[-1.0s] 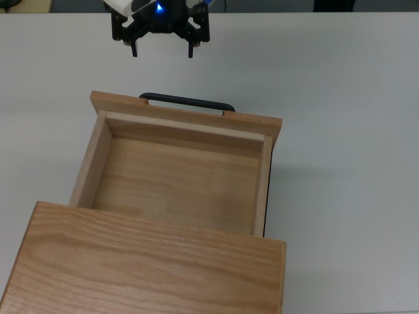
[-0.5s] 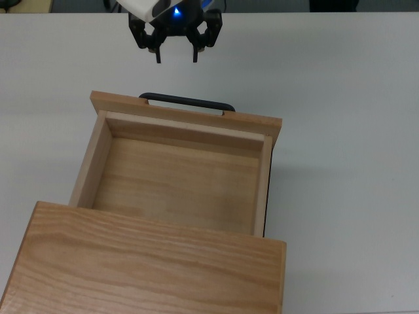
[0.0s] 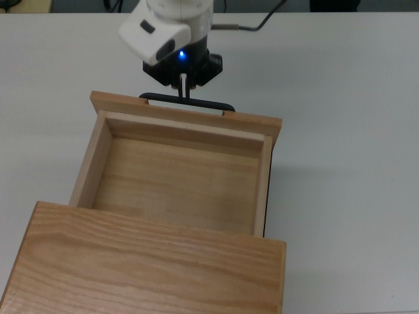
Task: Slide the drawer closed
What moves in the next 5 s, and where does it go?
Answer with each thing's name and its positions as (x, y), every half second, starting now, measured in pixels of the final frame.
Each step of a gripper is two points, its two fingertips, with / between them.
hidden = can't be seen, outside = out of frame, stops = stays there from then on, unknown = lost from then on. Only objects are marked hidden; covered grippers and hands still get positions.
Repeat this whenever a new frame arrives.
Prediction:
wooden drawer with black handle: (177, 173) (175, 183) (168, 216) (158, 260) (153, 285) (152, 289) stops
black two-finger gripper: (181, 101)/(188, 101) (180, 117)/(185, 117) (171, 145)/(176, 146) (159, 186)/(164, 187) (150, 200)/(155, 200) (147, 203)/(153, 203) (154, 142)/(158, 142) (148, 75)/(172, 77) (143, 47)/(196, 48) stops

